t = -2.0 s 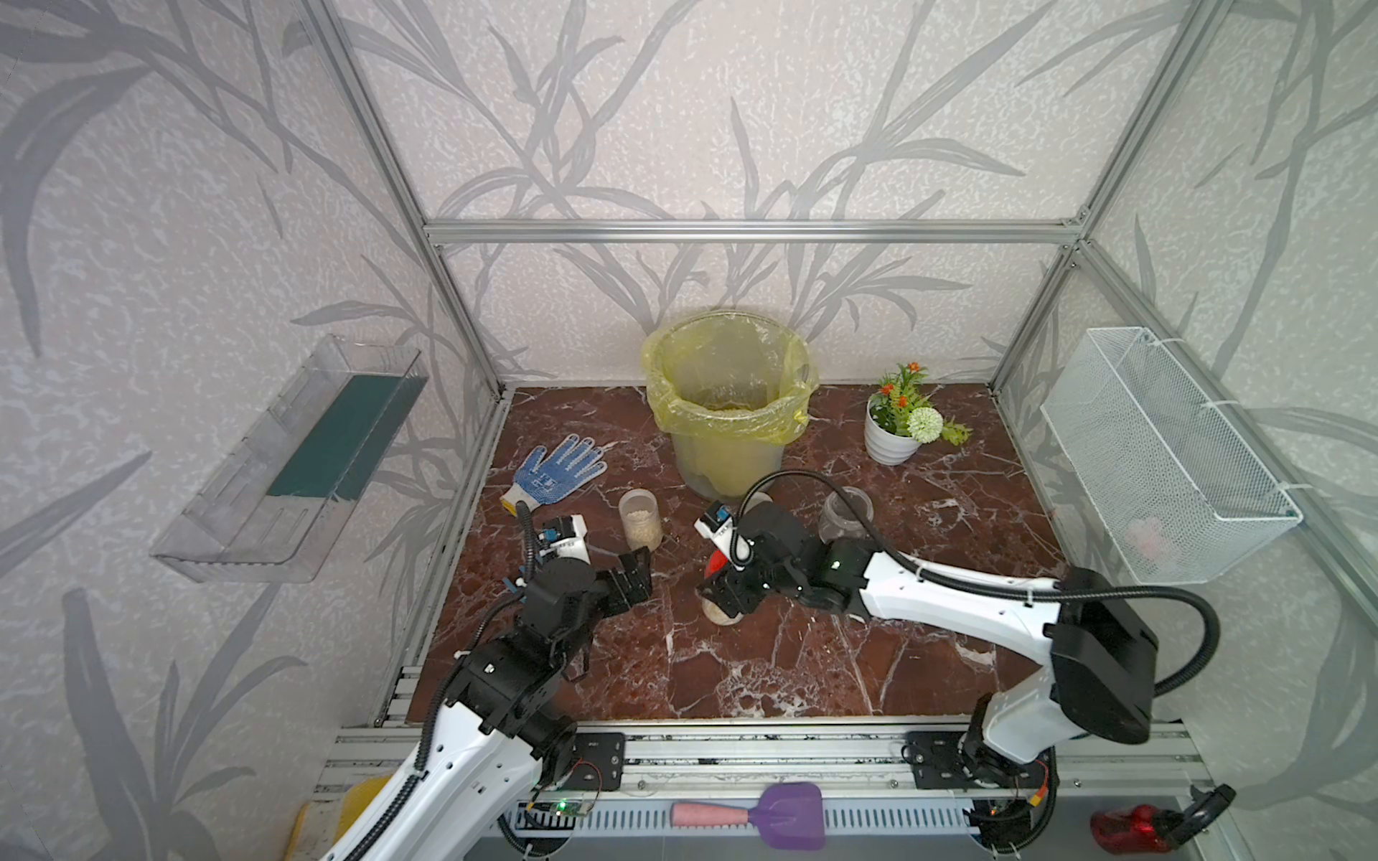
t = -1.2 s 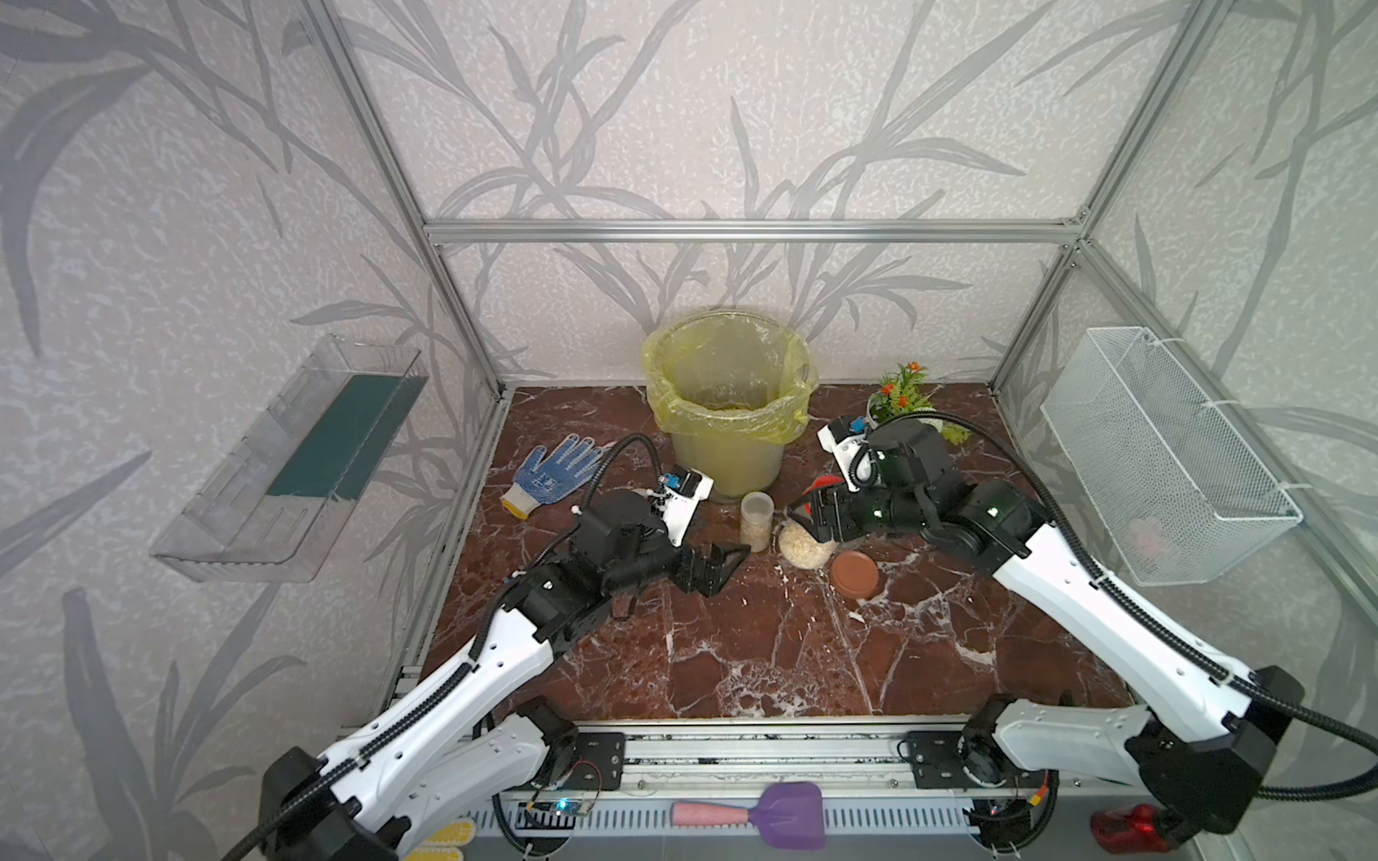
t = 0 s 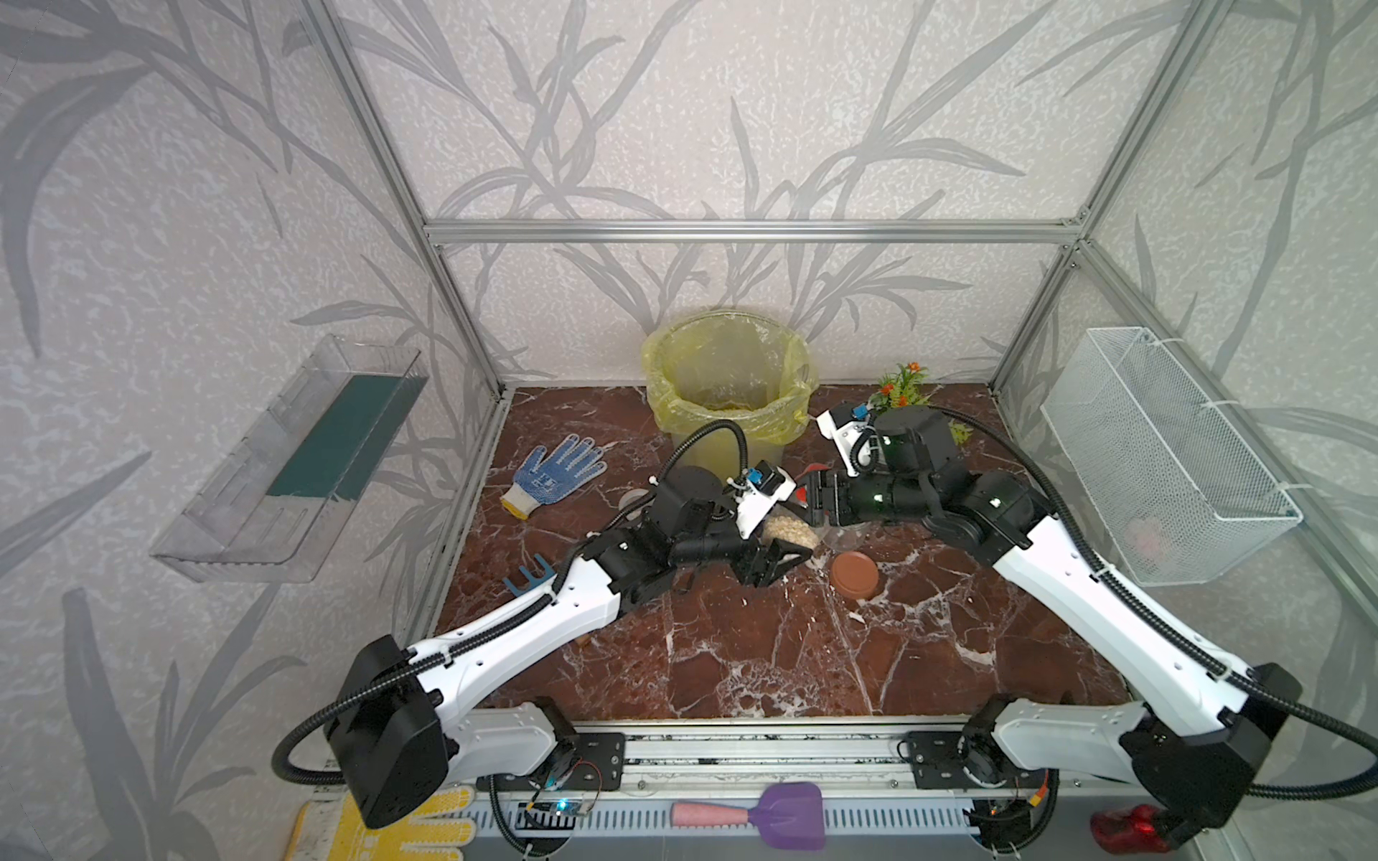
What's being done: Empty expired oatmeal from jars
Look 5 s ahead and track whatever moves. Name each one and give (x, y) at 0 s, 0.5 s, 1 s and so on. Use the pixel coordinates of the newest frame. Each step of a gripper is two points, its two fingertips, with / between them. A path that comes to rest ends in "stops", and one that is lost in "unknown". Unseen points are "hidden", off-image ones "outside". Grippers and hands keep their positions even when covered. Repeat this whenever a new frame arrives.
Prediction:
large clear oatmeal jar: (797, 517) (794, 510) (791, 503) (787, 497) (782, 494) (777, 491) (777, 491) (779, 491) (798, 498) (800, 510) (800, 515)
left gripper: (812, 553)/(775, 521) (808, 545)/(772, 513) (804, 536)/(769, 506) (799, 528)/(766, 498) (789, 522)/(761, 492) (779, 517)/(756, 486) (782, 517)/(758, 486) (784, 517)/(760, 486) (806, 527)/(777, 498) (807, 538)/(778, 508) (805, 543)/(777, 513)
right gripper: (786, 499)/(814, 486) (785, 498)/(815, 485) (784, 496)/(817, 483) (785, 491)/(819, 478) (794, 473)/(823, 460) (803, 454)/(827, 441) (788, 456)/(816, 448) (790, 465)/(816, 446) (813, 489)/(833, 454) (822, 506)/(833, 464) (815, 513)/(837, 473)

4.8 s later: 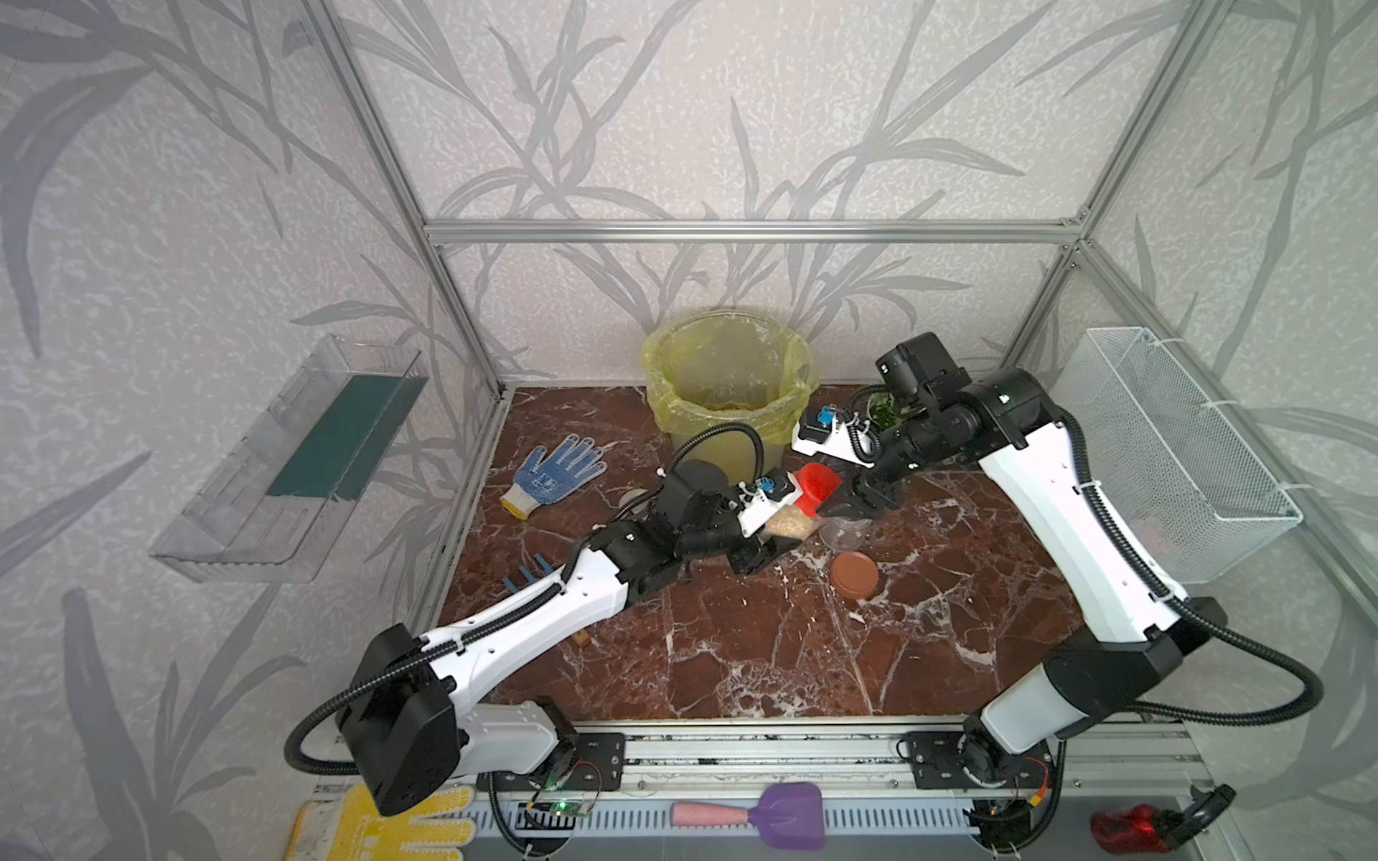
large clear oatmeal jar: (799, 512) (803, 518) (791, 513) (786, 511) (784, 514) (782, 514) (782, 516) (779, 519) (775, 523) stops
red jar lid: (816, 486) (822, 495) (810, 492) (804, 489) (803, 494) (801, 495) (801, 497) (799, 499) stops
left gripper: (803, 540)/(775, 510) (807, 546)/(779, 516) (795, 541)/(769, 511) (787, 539)/(765, 508) (784, 538)/(763, 508) (782, 538)/(761, 508) (782, 538)/(760, 509) (781, 543)/(757, 514) (780, 551)/(752, 520) (779, 555)/(749, 523) (782, 562)/(751, 530)
right gripper: (820, 510)/(833, 469) (808, 516)/(843, 479) (825, 510)/(853, 464) (860, 484)/(867, 452) (832, 466)/(834, 440) (791, 478)/(813, 456) (782, 484)/(811, 465) (783, 493)/(812, 470) (785, 506)/(812, 475) (786, 517)/(812, 480) (798, 525)/(817, 487)

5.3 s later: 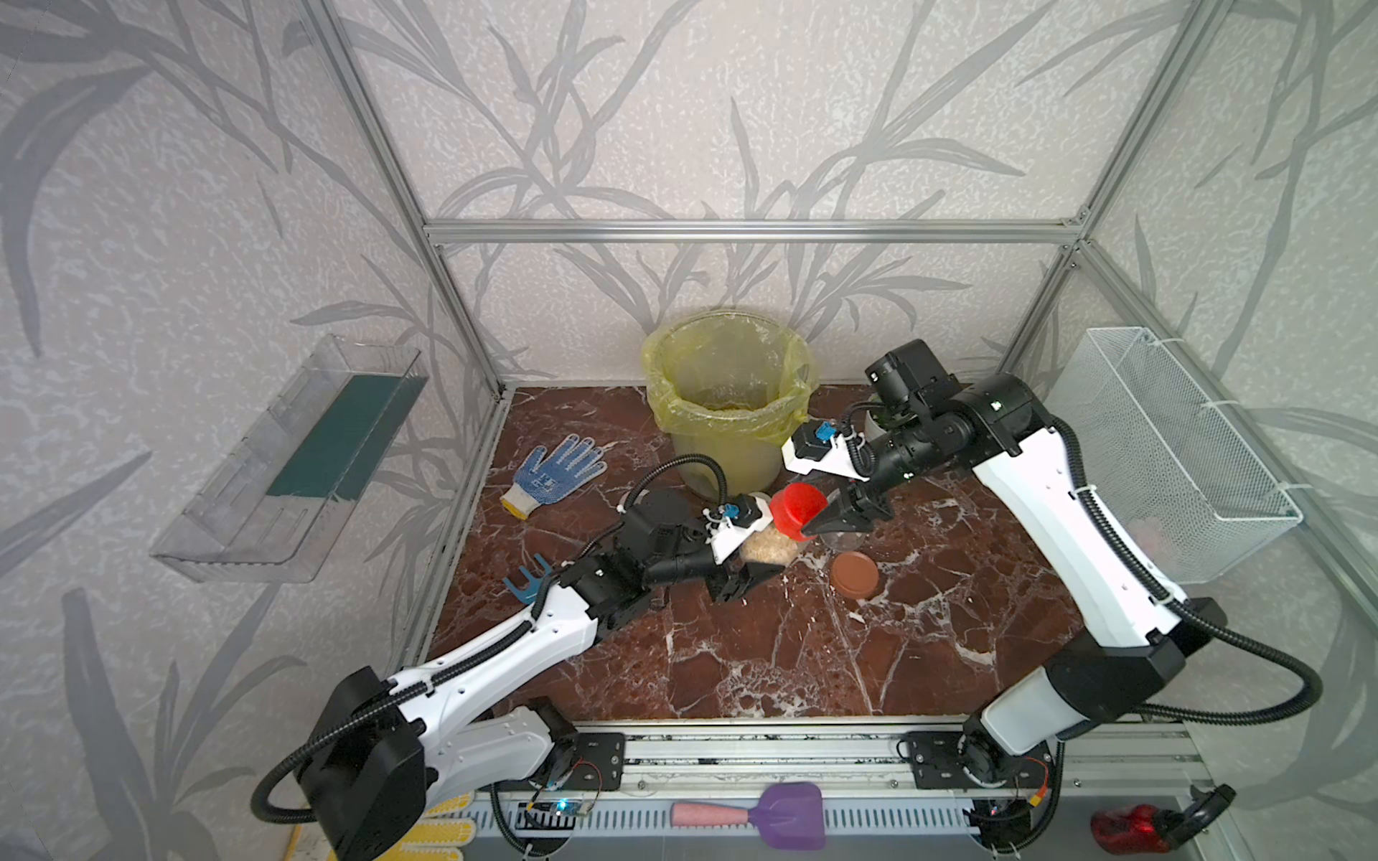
large clear oatmeal jar: (775, 536) (748, 526) (716, 527) (701, 530) (700, 530) (698, 530) (696, 530) (698, 530) (709, 520) (744, 495) (786, 487)
red jar lid: (799, 510) (805, 534) (808, 573) (810, 597) stops
left gripper: (784, 566)/(751, 534) (755, 559)/(721, 530) (726, 559)/(690, 536) (715, 560)/(677, 540) (715, 560)/(676, 540) (714, 560)/(675, 540) (713, 560)/(674, 540) (714, 560)/(675, 540) (724, 552)/(685, 532) (756, 531)/(719, 508) (794, 525)/(759, 499)
right gripper: (805, 530)/(820, 491) (811, 552)/(826, 512) (804, 585)/(824, 554) (797, 605)/(825, 583) (797, 609)/(829, 592) (797, 610)/(829, 593) (795, 611)/(830, 594) (794, 605)/(831, 593) (794, 588)/(832, 580) (794, 553)/(830, 541) (778, 514)/(816, 502)

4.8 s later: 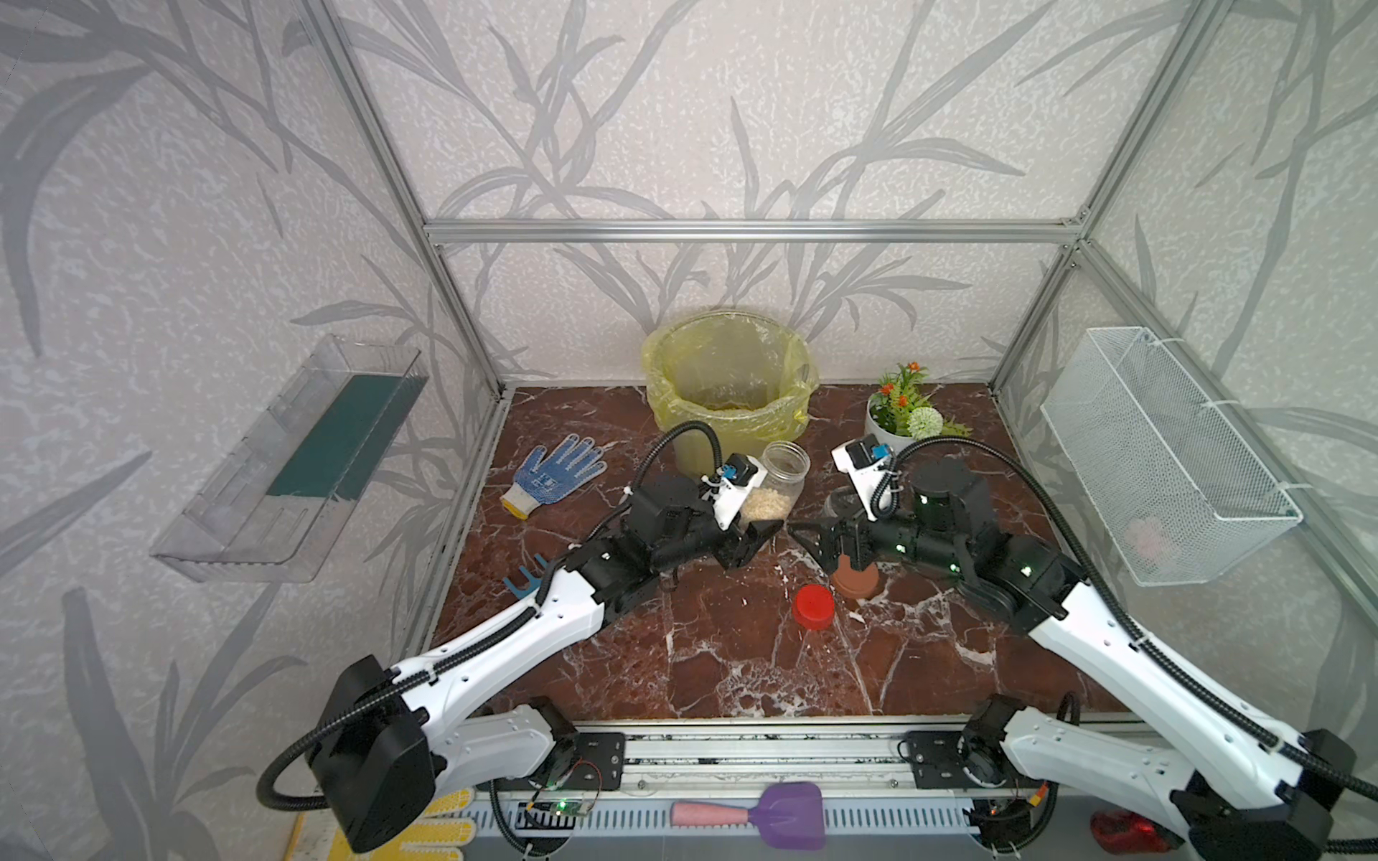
large clear oatmeal jar: (773, 484) (794, 488) (799, 486) (799, 482) (797, 478) (803, 461) (802, 451) (800, 442) (793, 428) (764, 393) (732, 364)
left gripper: (784, 521)/(747, 497) (801, 527)/(766, 499) (805, 527)/(771, 497) (805, 521)/(771, 493) (807, 525)/(767, 493) (795, 523)/(756, 489) (785, 505)/(747, 484) (776, 488)/(739, 479) (767, 465)/(729, 468) (755, 422)/(711, 427) (722, 373)/(681, 380)
right gripper: (788, 530)/(825, 517) (774, 503)/(812, 492) (777, 497)/(814, 484) (777, 493)/(814, 480) (777, 491)/(814, 476) (777, 456)/(816, 450) (778, 444)/(815, 440) (779, 432)/(814, 430) (774, 415)/(809, 415) (745, 380)/(782, 379) (718, 345)/(757, 341)

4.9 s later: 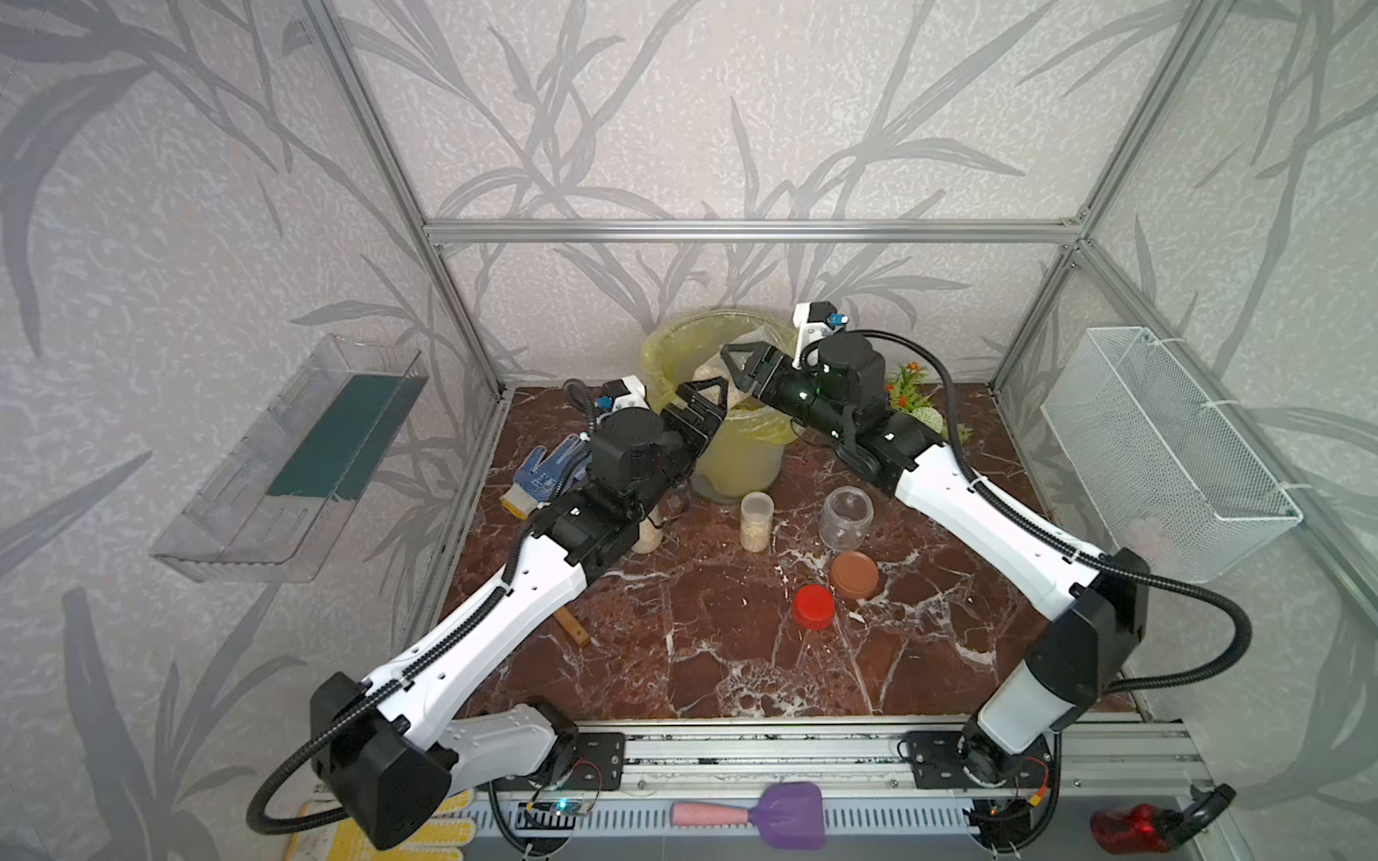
large clear oatmeal jar: (734, 366) (721, 357) (712, 351) (710, 347) (710, 345) (712, 342) (713, 338) (717, 334) (715, 340) (693, 352) (704, 353)
left gripper: (726, 379)/(685, 385) (709, 348)/(666, 357) (696, 327)/(652, 341) (690, 322)/(648, 338) (686, 316)/(648, 335) (685, 310)/(651, 334) (683, 308)/(652, 334) (693, 306)/(689, 342) (695, 312)/(695, 355) (679, 316)/(672, 363) (703, 312)/(683, 353)
right gripper: (721, 349)/(760, 344) (705, 331)/(744, 328) (695, 320)/(734, 317) (692, 317)/(732, 314) (691, 318)/(732, 314) (694, 315)/(735, 312) (693, 312)/(734, 310) (704, 331)/(745, 325) (728, 366)/(769, 357) (833, 390)/(872, 387) (869, 457)/(906, 452)

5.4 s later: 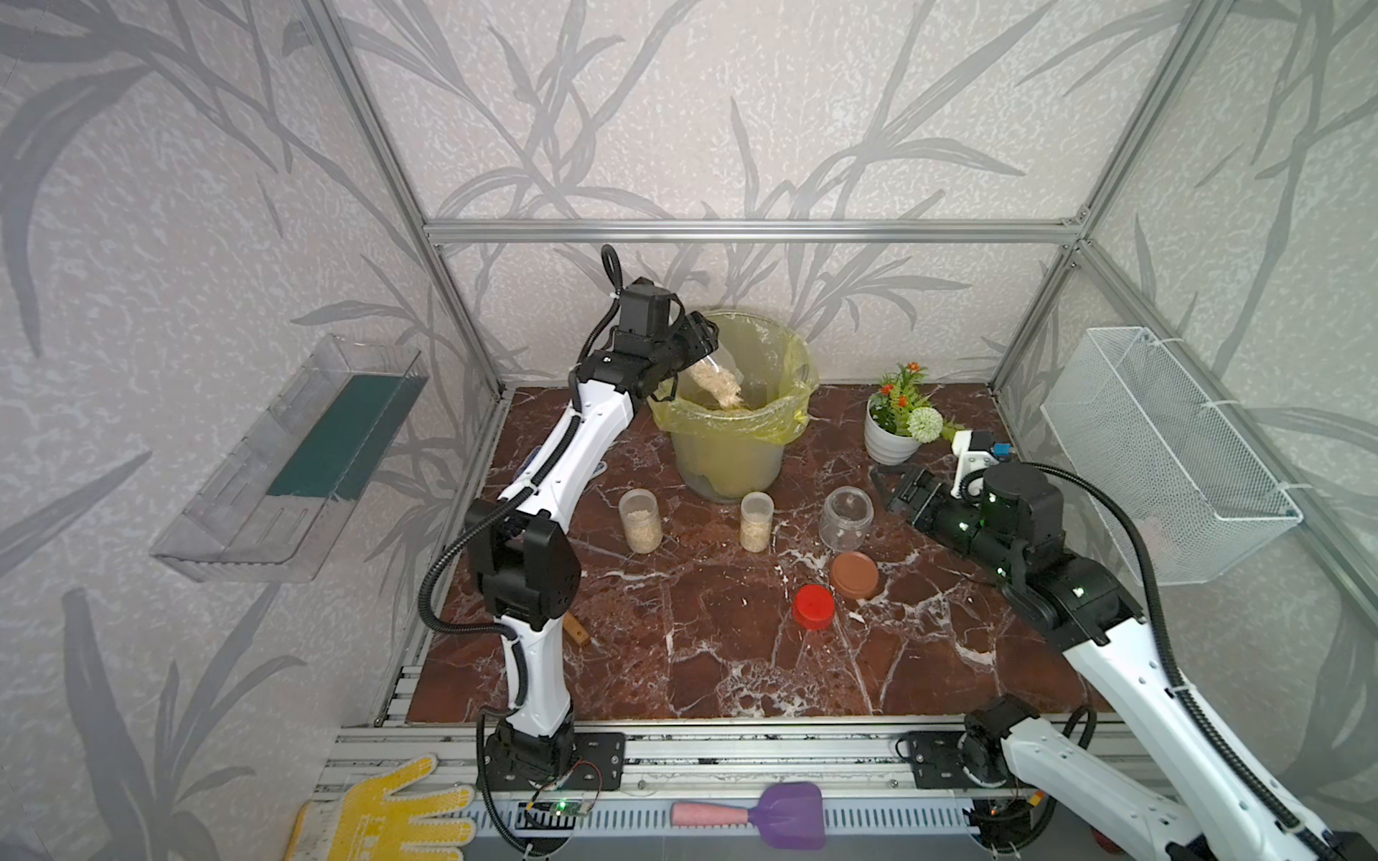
large clear oatmeal jar: (713, 370) (729, 370) (731, 366) (714, 362) (722, 347) (721, 362) (711, 391) (695, 412) (688, 425) stops
left gripper: (717, 327)/(695, 364) (749, 351)/(716, 362) (759, 352)/(718, 353) (738, 336)/(699, 344) (729, 311)/(704, 344) (706, 321)/(703, 368) (682, 354)/(689, 400) (660, 380)/(670, 424) (655, 396)/(665, 438) stops
right gripper: (881, 478)/(915, 467) (874, 483)/(907, 477) (864, 486)/(896, 481) (859, 485)/(892, 478) (838, 458)/(873, 453) (793, 431)/(834, 430) (746, 423)/(789, 426) (708, 428)/(752, 432) (683, 424)/(728, 428) (675, 417)/(720, 423) (675, 412)/(719, 420)

